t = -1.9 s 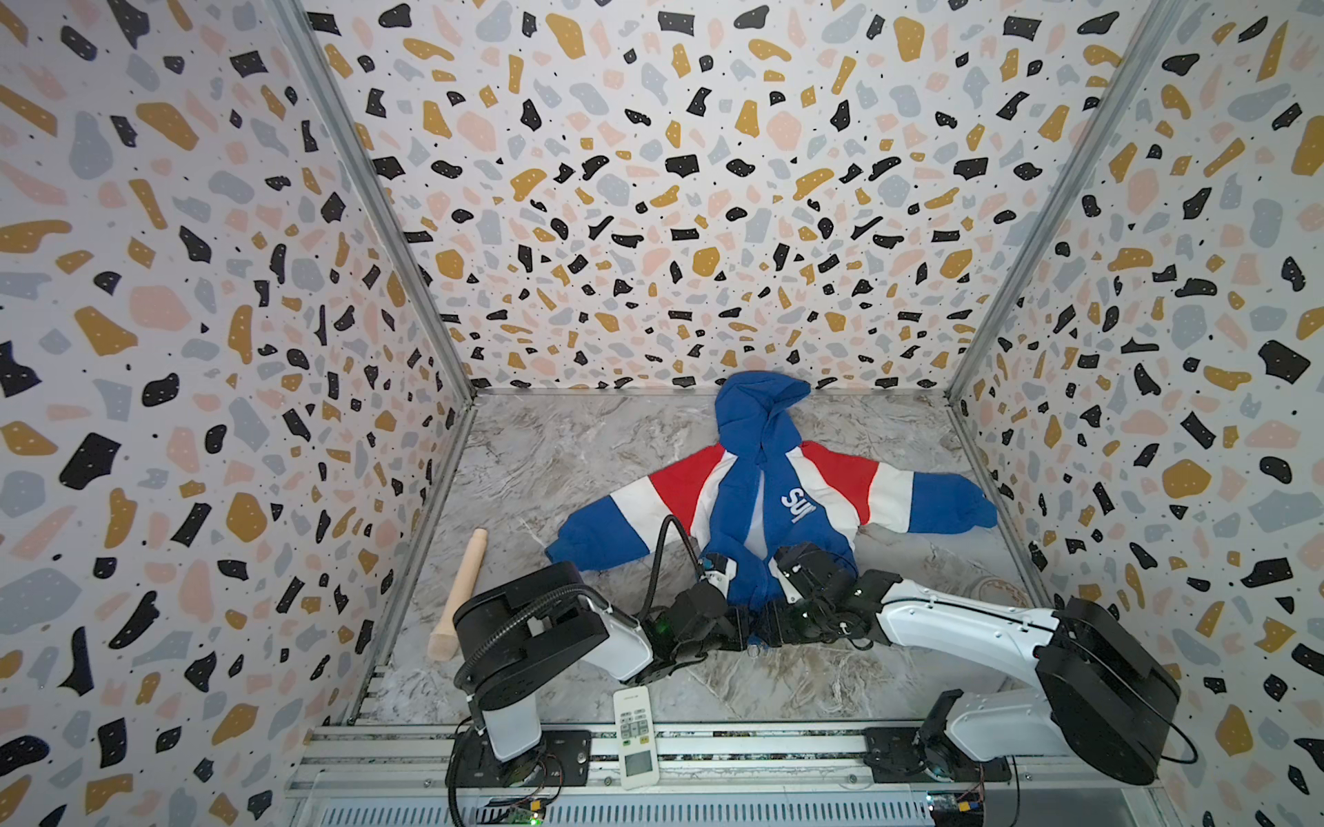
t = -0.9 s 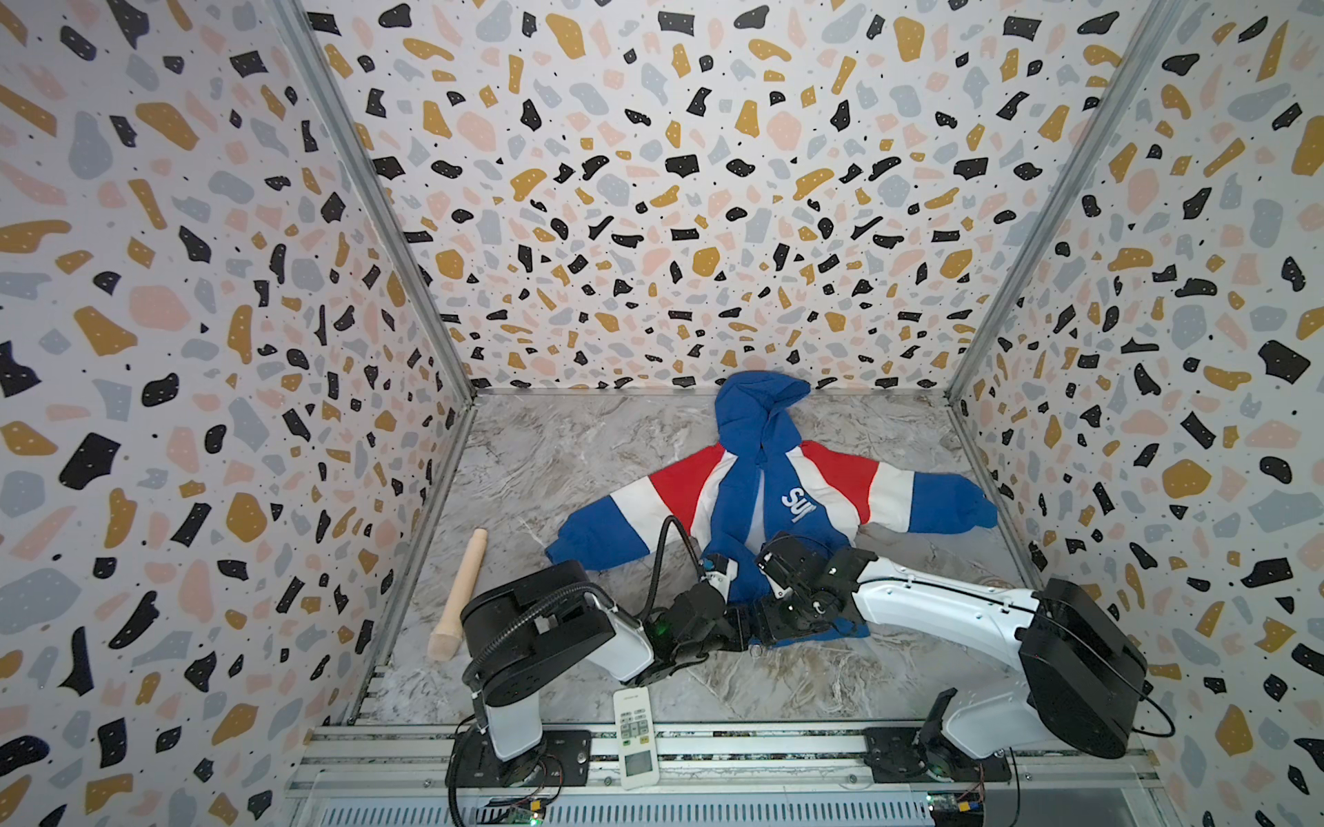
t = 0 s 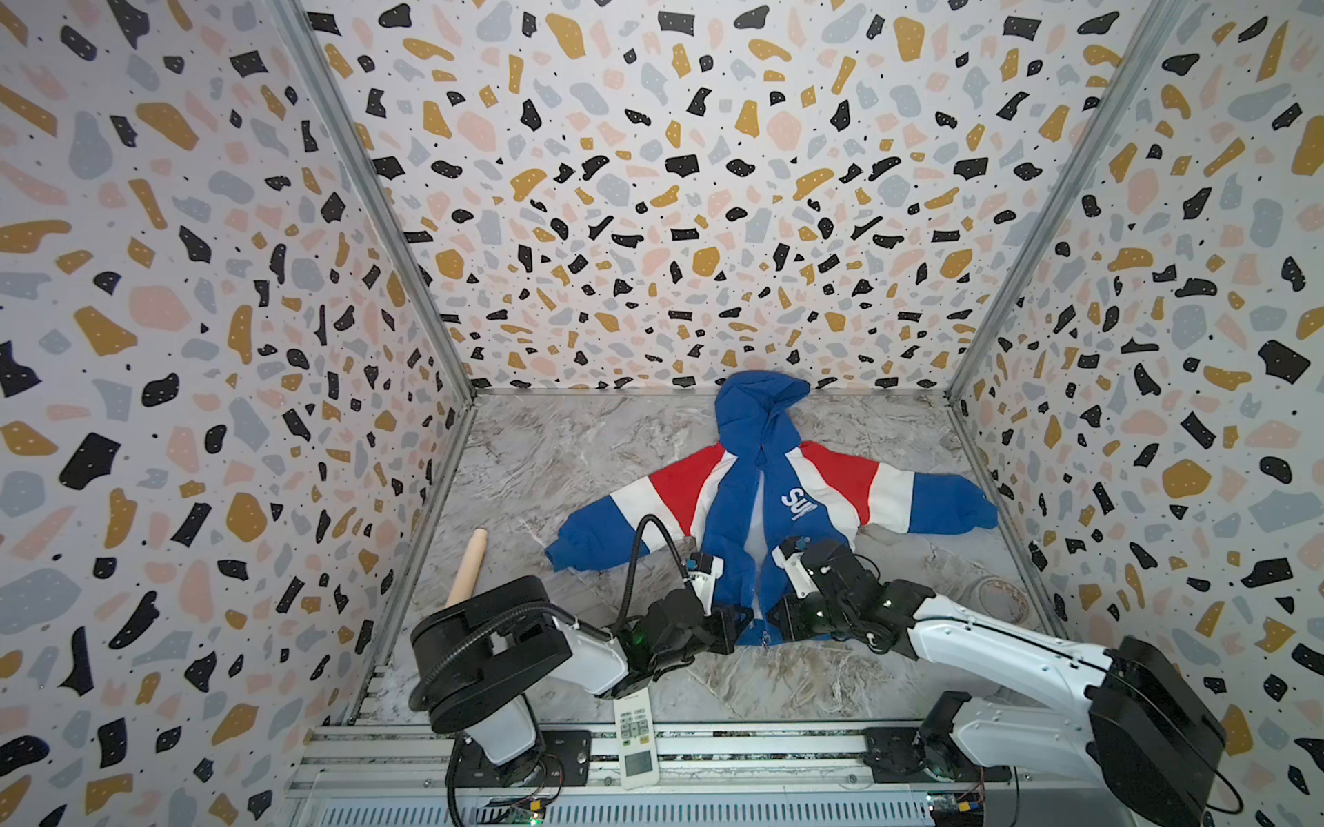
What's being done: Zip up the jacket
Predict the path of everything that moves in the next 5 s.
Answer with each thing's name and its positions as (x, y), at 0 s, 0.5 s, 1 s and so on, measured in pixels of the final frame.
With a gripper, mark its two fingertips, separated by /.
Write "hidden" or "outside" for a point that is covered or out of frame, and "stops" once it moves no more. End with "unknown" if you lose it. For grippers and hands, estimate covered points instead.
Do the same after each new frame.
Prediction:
robot's right gripper: (768, 618)/(769, 618) (786, 614)/(786, 614) (778, 609)/(778, 609) (774, 608)/(774, 608) (768, 606)/(768, 605) stops

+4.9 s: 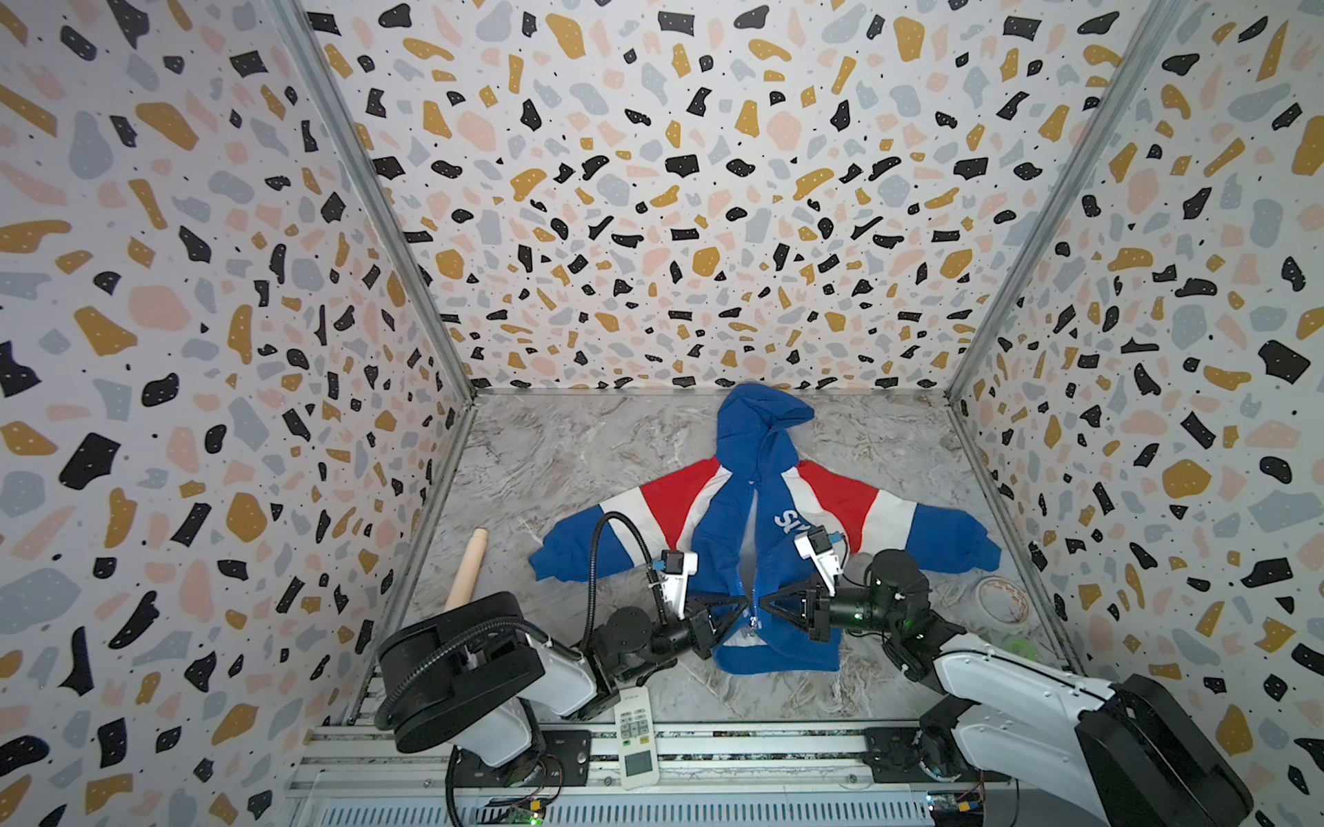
robot's left gripper: (745, 601)/(745, 601) (747, 601)/(748, 602) (746, 607)/(747, 607) (752, 610)/(753, 610) (749, 607)/(750, 608) (743, 607)/(743, 608) (728, 610)/(736, 612) (697, 622)/(718, 624) (726, 630)/(749, 636) (722, 642)/(741, 647) (738, 652)/(755, 657)
robot's right gripper: (760, 602)/(760, 602) (760, 599)/(760, 599) (762, 594)/(762, 594) (766, 604)/(770, 600) (760, 640)/(770, 633) (748, 638)/(758, 631) stops

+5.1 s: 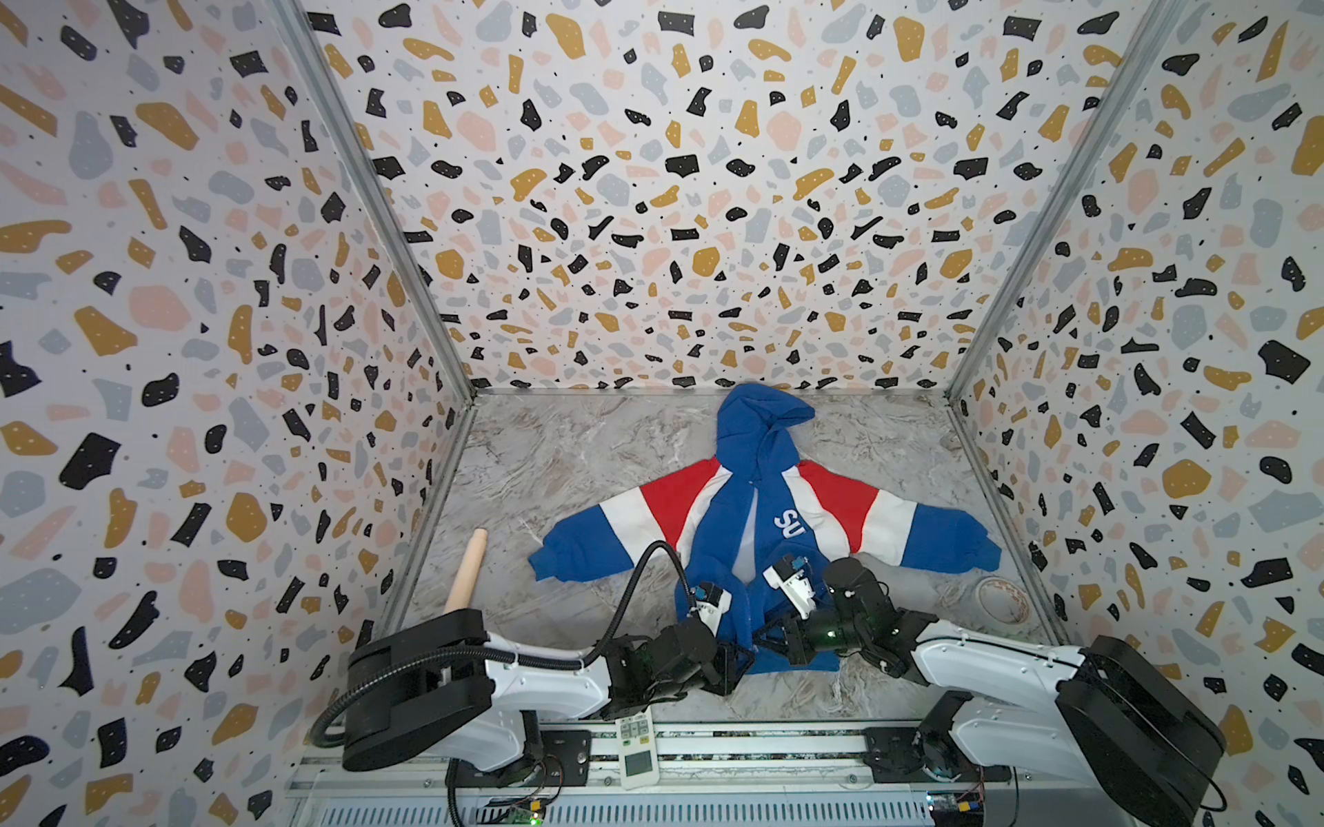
robot's left gripper: (739, 653)/(753, 657) (744, 649)/(750, 650) (743, 647)/(744, 647) (723, 630)/(724, 630) (703, 602)/(704, 602) (720, 612)/(721, 612) (729, 616)/(729, 616) stops
robot's right gripper: (753, 638)/(753, 638) (753, 641)/(753, 641) (753, 642)/(753, 641) (758, 628)/(758, 628) (767, 619)/(767, 619) (760, 607)/(760, 607) (748, 604)/(748, 604) stops

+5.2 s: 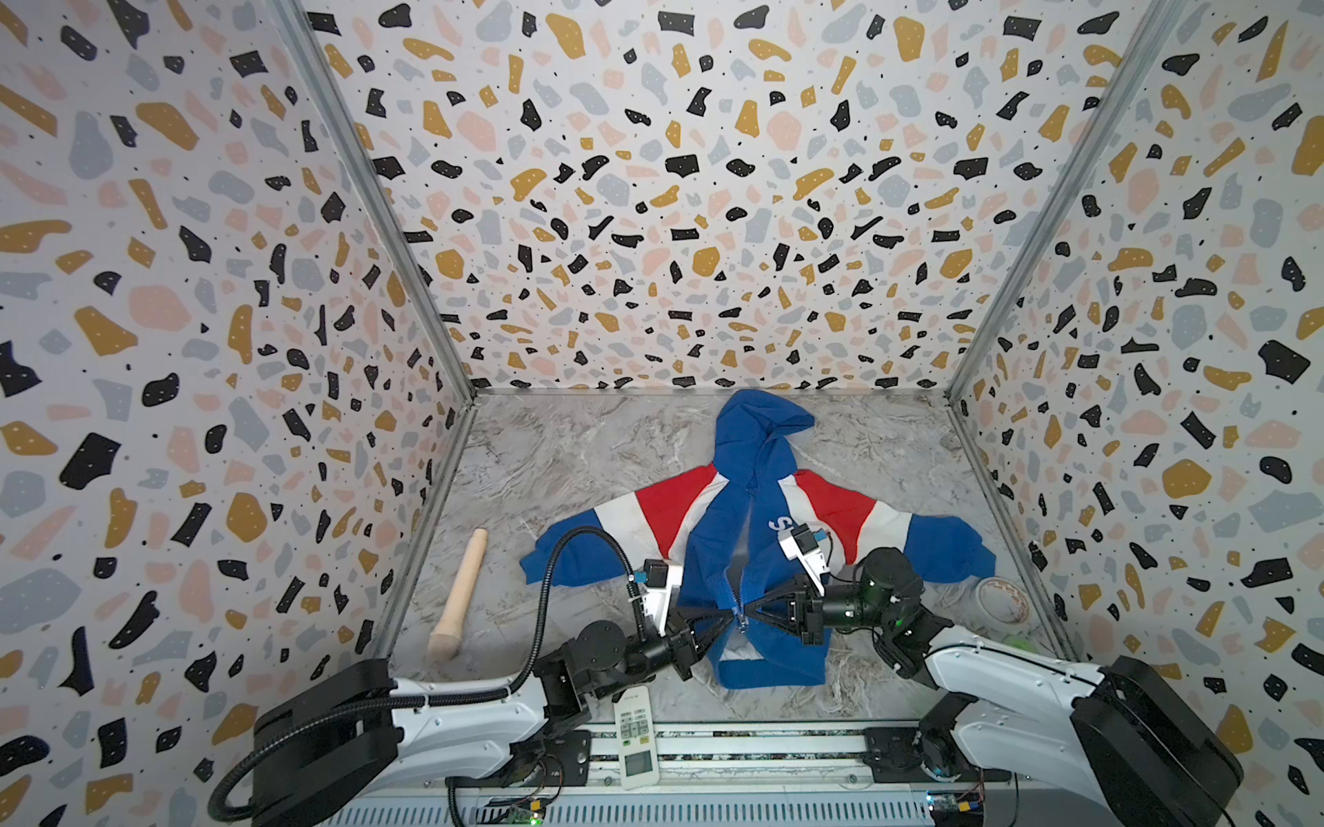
robot's left gripper: (731, 613)/(732, 614) (731, 613)/(732, 613) (730, 613)/(731, 613) (731, 615)/(731, 615) (732, 616)/(733, 616) (732, 615)/(733, 615) (733, 618)/(733, 618) (734, 640)/(735, 641) (729, 679)/(730, 679) (733, 682)/(734, 682) (750, 653)/(751, 653)
robot's right gripper: (744, 609)/(744, 609) (745, 609)/(745, 609) (745, 607)/(745, 607) (745, 605)/(745, 605) (744, 599)/(744, 598) (743, 593)/(743, 593) (746, 595)/(746, 595) (750, 599)/(752, 599) (778, 582)/(793, 575) (756, 644)/(769, 640) (763, 614)/(765, 615)

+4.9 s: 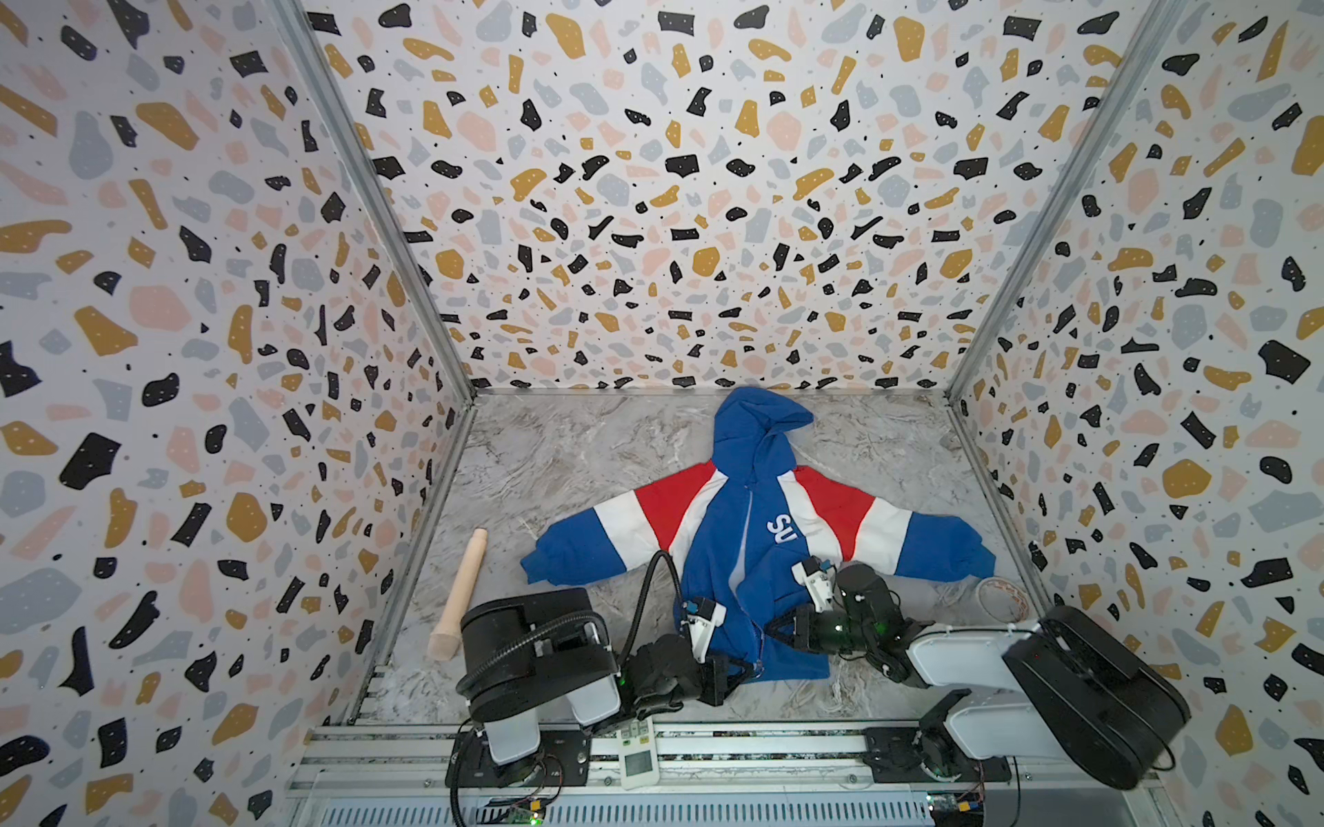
blue, red and white hooded jacket: (757, 538) (749, 505) (747, 488) (747, 488) (747, 488) (747, 488) (747, 489) (747, 491) (747, 493) stops
robot's left gripper: (749, 667)/(750, 667) (751, 594)/(752, 594) (752, 599)/(753, 600) (752, 601)/(753, 601) (751, 602)/(752, 602) (749, 604)/(750, 604) (747, 607)/(747, 607) (742, 610)/(743, 610) (743, 611)/(744, 611) (743, 605)/(744, 606) (742, 621)/(743, 622)
robot's right gripper: (766, 628)/(769, 629) (748, 549)/(750, 551) (746, 573)/(760, 572) (764, 612)/(776, 613) (753, 607)/(764, 607) (754, 607)/(760, 607) (747, 608)/(753, 608) (749, 609)/(750, 609) (751, 606)/(752, 606) (752, 592)/(753, 592) (749, 579)/(749, 579)

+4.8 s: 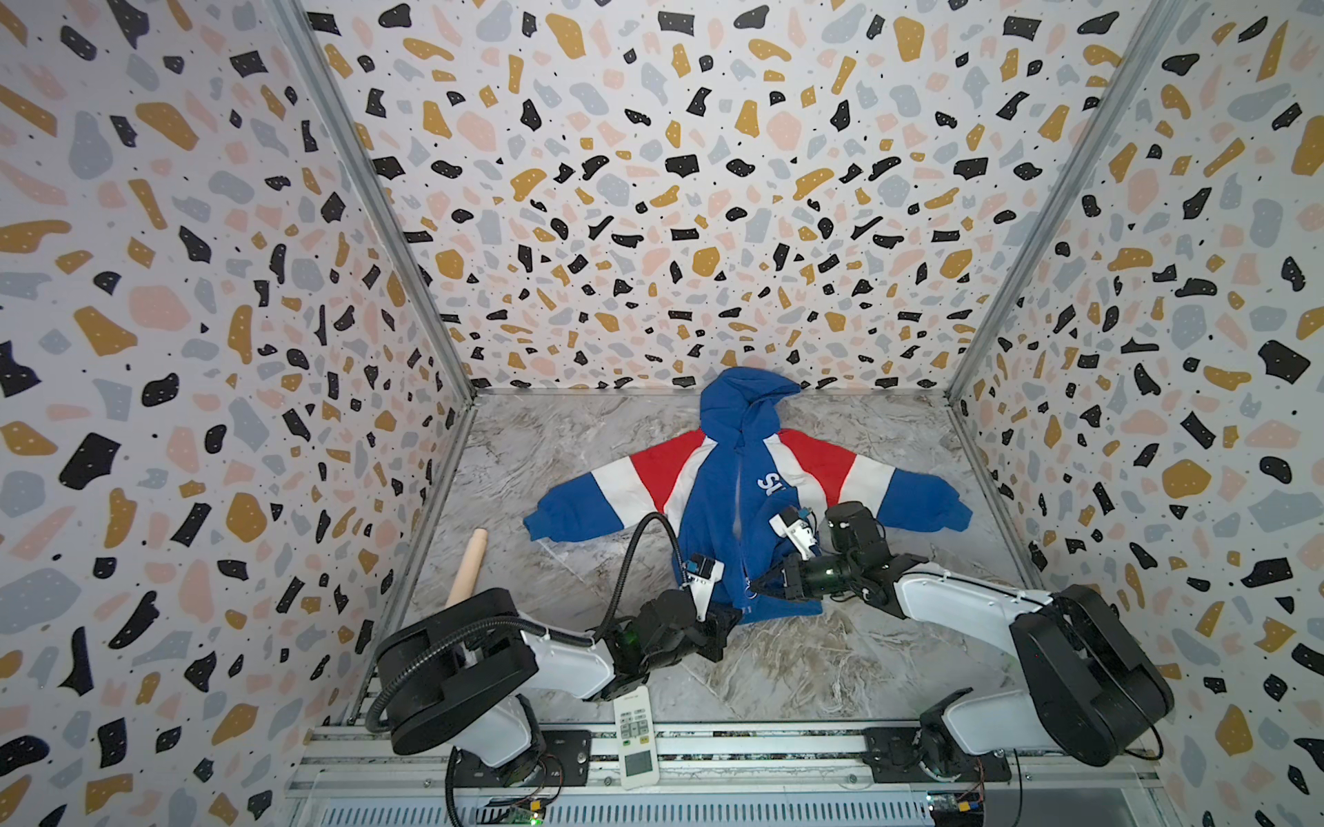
robot's left gripper: (740, 615)/(740, 616) (740, 636)/(741, 637) (739, 646)/(740, 646) (736, 654)/(737, 655) (730, 653)/(731, 653) (730, 652)/(752, 660) (676, 585)/(730, 600) (533, 543)/(594, 528) (460, 571)/(516, 533) (475, 546)/(531, 522) (492, 524)/(547, 509)
robot's right gripper: (752, 585)/(752, 585) (743, 553)/(744, 553) (740, 489)/(740, 490) (744, 448)/(744, 448) (739, 440)/(739, 440) (740, 416)/(746, 420) (788, 419)/(822, 423) (843, 510)/(889, 504) (852, 520)/(903, 512) (863, 506)/(915, 505) (865, 507)/(917, 507)

